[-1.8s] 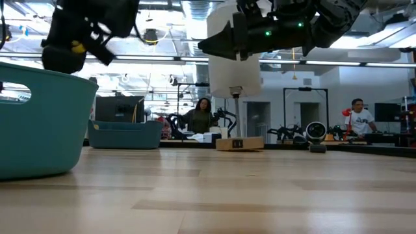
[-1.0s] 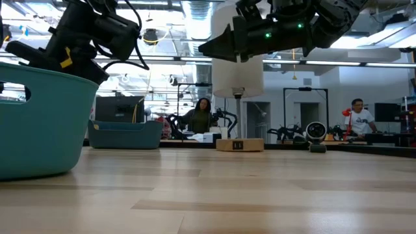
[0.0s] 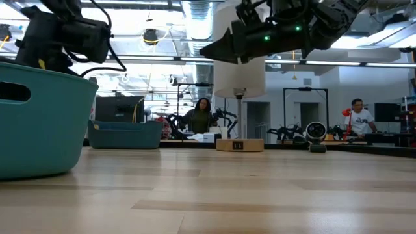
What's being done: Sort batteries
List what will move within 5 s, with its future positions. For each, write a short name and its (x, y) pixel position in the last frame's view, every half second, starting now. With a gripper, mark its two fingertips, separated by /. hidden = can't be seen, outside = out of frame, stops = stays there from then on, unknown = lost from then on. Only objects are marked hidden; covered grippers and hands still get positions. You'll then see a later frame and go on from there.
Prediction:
teal plastic basket: (29, 121) (29, 121) (29, 121) (25, 120) (20, 120) (20, 120) (20, 120) (16, 119) stops
robot's left gripper: (16, 126)/(5, 125) (10, 132)/(3, 134) (11, 137)/(3, 139) (11, 138)/(3, 140) (1, 135)/outside outside/(0, 140) (2, 137)/(14, 143) outside/(9, 143) outside outside outside

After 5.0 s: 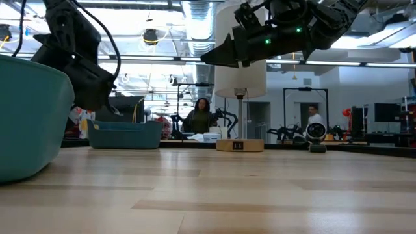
teal plastic basket: (13, 118) (13, 118) (13, 118) (13, 118) (13, 118) (13, 118) (13, 118) (13, 118) (13, 118) (12, 116) (16, 82)
robot's left gripper: outside outside (26, 139)/(25, 141) (102, 98)/(103, 99) (131, 86)/(133, 87) (126, 88)/(136, 91) (90, 94)/(96, 94) (29, 99)/(21, 98) outside outside outside

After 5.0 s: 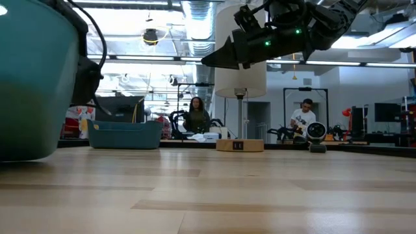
teal plastic basket: (16, 82) (16, 80) (12, 78) (10, 122) stops
robot's left gripper: outside outside outside outside (21, 120)/(18, 121) (102, 86)/(102, 87) (111, 18)/(109, 14) outside (13, 47)/(2, 36) (119, 20)/(119, 20) (150, 48)/(150, 48)
robot's right gripper: (201, 62)/(206, 65) (201, 62)/(206, 65) (201, 62)/(206, 65) (201, 62)/(206, 65) (201, 62)/(206, 65) (201, 62)/(206, 65) (201, 62)/(206, 65) (201, 62)/(206, 64) (200, 61)/(205, 63) (228, 20)/(228, 20) (274, 25)/(274, 25)

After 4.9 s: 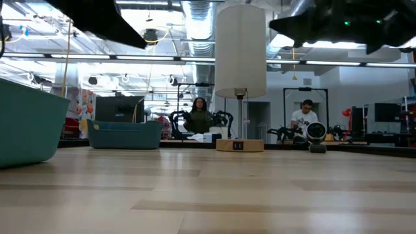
robot's left gripper: (144, 44)/(144, 44) (144, 51)/(144, 51) (126, 59)/(126, 59) (113, 61)/(113, 61) (105, 65)/(105, 65) (103, 66)/(103, 66) (102, 69)/(102, 69) stops
robot's right gripper: (267, 24)/(267, 24) (299, 29)/(299, 30) (316, 44)/(316, 44) (327, 45)/(326, 45) (323, 62)/(323, 63) stops

